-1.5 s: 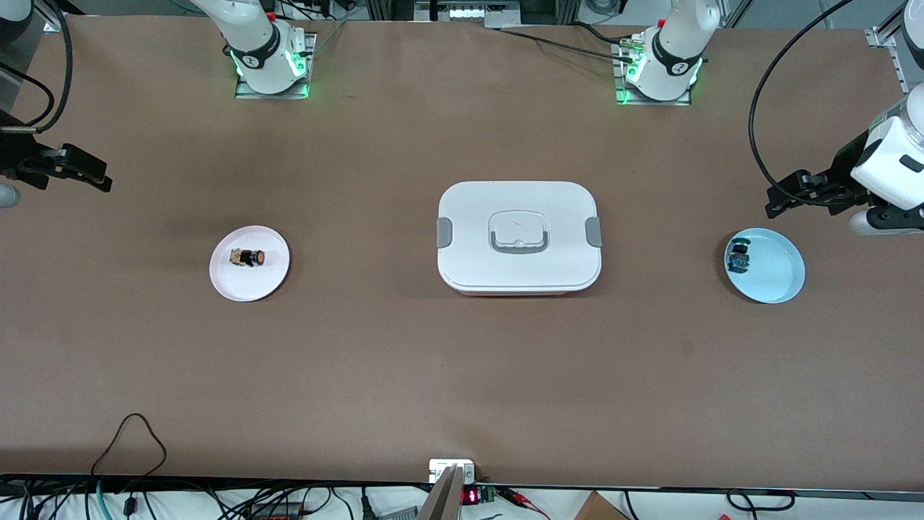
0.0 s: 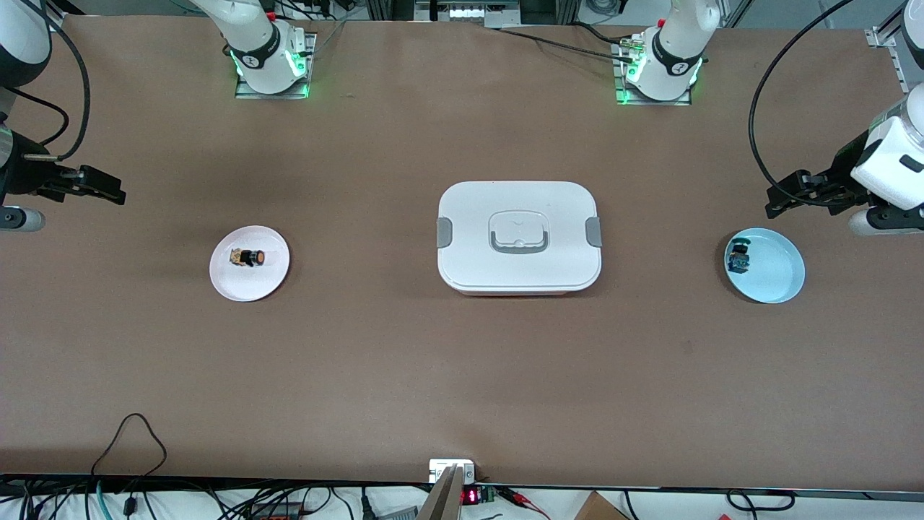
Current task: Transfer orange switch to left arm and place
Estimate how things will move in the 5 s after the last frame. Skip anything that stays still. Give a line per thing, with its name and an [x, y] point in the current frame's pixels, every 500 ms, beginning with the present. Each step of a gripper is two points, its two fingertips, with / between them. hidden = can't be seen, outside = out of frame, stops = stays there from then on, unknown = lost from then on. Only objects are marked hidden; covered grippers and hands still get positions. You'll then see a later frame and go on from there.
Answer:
robot's right gripper: [66, 197]/[121, 199] [84, 209]/[136, 211] [121, 240]/[170, 240] [145, 247]/[190, 247] [170, 244]/[211, 243] [186, 247]/[225, 246] [212, 249]/[249, 248] [219, 253]/[256, 251] [221, 257]/[257, 256] [229, 257]/[263, 258] [231, 258]/[265, 259]

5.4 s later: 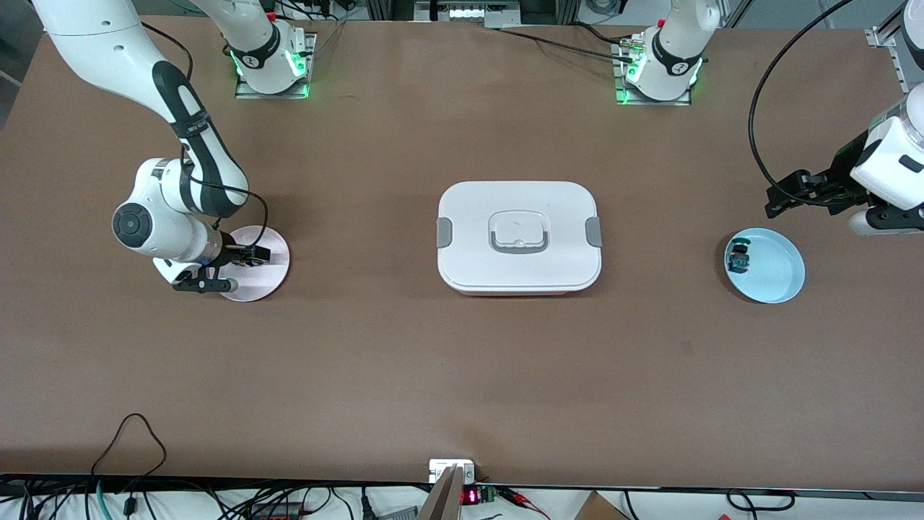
orange and black switch: [247, 257] [247, 257] [247, 257] [243, 262] [232, 271] [217, 270] [233, 254] [271, 223] [333, 204] [398, 191] [462, 179]
robot's left gripper: [769, 213]/[826, 210] [769, 213]/[826, 210] [768, 213]/[825, 210] [768, 213]/[825, 210] [768, 213]/[825, 210] [768, 212]/[824, 210] [767, 212]/[824, 210] [767, 212]/[824, 210] [765, 212]/[822, 210] [754, 214]/[808, 214] [731, 227]/[782, 228]
robot's right gripper: [231, 258]/[265, 259] [232, 258]/[265, 259] [236, 259]/[262, 259] [232, 266]/[259, 265] [220, 277]/[248, 275] [203, 277]/[233, 273] [219, 265]/[251, 256] [261, 237]/[290, 215] [332, 226]/[347, 187] [400, 208]/[405, 163] [462, 202]/[462, 155]

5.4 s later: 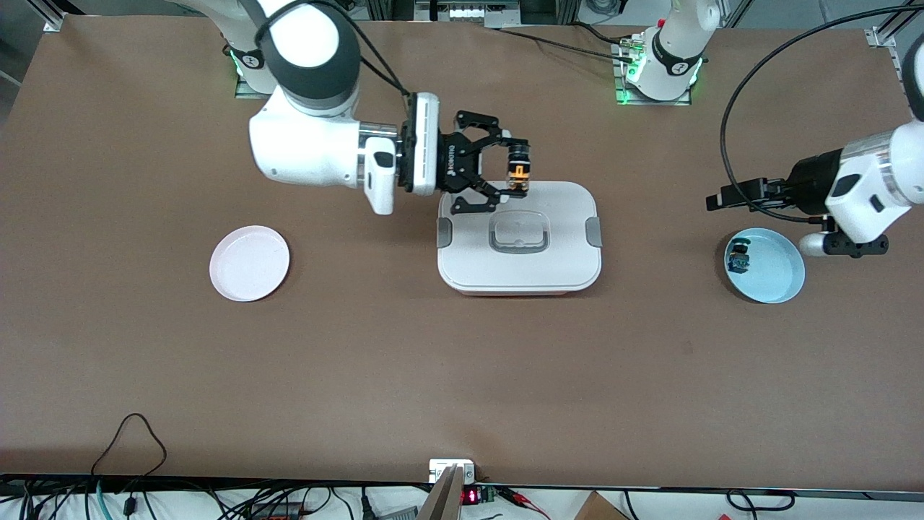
orange and black switch: [518, 168] [522, 167] [527, 165] [530, 165] [530, 165] [530, 166] [530, 167] [530, 169] [535, 171] [607, 182] [701, 181]
robot's left gripper: [708, 203]/[746, 205] [681, 196]/[678, 199] [595, 209]/[590, 207] [552, 193]/[553, 193] [534, 158]/[539, 171] [532, 158]/[537, 171] [524, 161]/[527, 168] [524, 161]/[526, 168] [527, 163]/[529, 171] [594, 179]/[597, 185] [689, 175]/[700, 180]
robot's right gripper: [527, 189]/[528, 144] [537, 189]/[539, 142] [538, 187]/[539, 141] [539, 187]/[540, 141] [539, 188]/[540, 142] [538, 188]/[540, 142] [538, 189]/[539, 143] [538, 189]/[539, 143] [532, 196]/[534, 135] [527, 201]/[530, 140] [461, 229]/[461, 165]

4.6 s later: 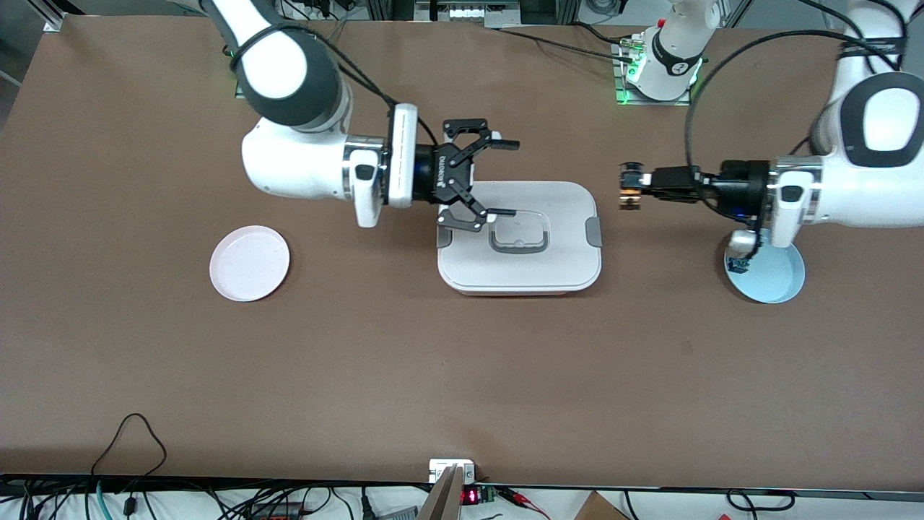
orange and black switch: [631, 185] [725, 179] [781, 202] [786, 224] [778, 247] [775, 259] stops
robot's left gripper: [623, 181]/[626, 186] [713, 175]/[727, 179] [773, 201]/[793, 201] [772, 230]/[792, 229] [772, 254]/[790, 253] [767, 261]/[785, 261] [765, 266]/[794, 266] [791, 284]/[839, 283] [807, 263]/[866, 262] [782, 240]/[843, 242] [795, 208]/[855, 206]
robot's right gripper: [517, 208]/[520, 145] [438, 236]/[437, 171] [360, 263]/[362, 201] [301, 263]/[303, 210] [272, 252]/[284, 213] [228, 232]/[257, 214] [167, 211]/[212, 202] [79, 213]/[135, 210] [63, 217]/[121, 217] [66, 209]/[123, 209] [70, 200]/[126, 200]

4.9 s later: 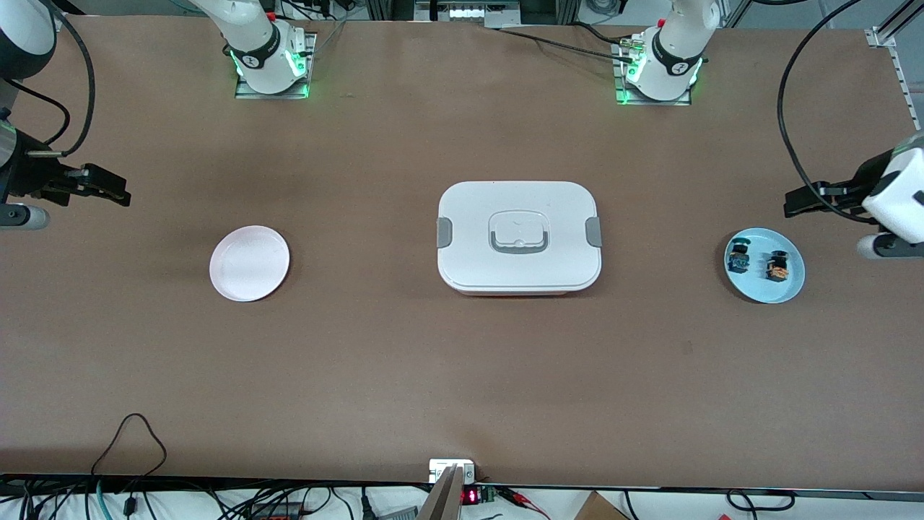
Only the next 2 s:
robot's left gripper: [788, 211]/[848, 209] [820, 199]/[878, 197] [801, 191]/[856, 191] [804, 190]/[859, 189] [809, 190]/[864, 188]

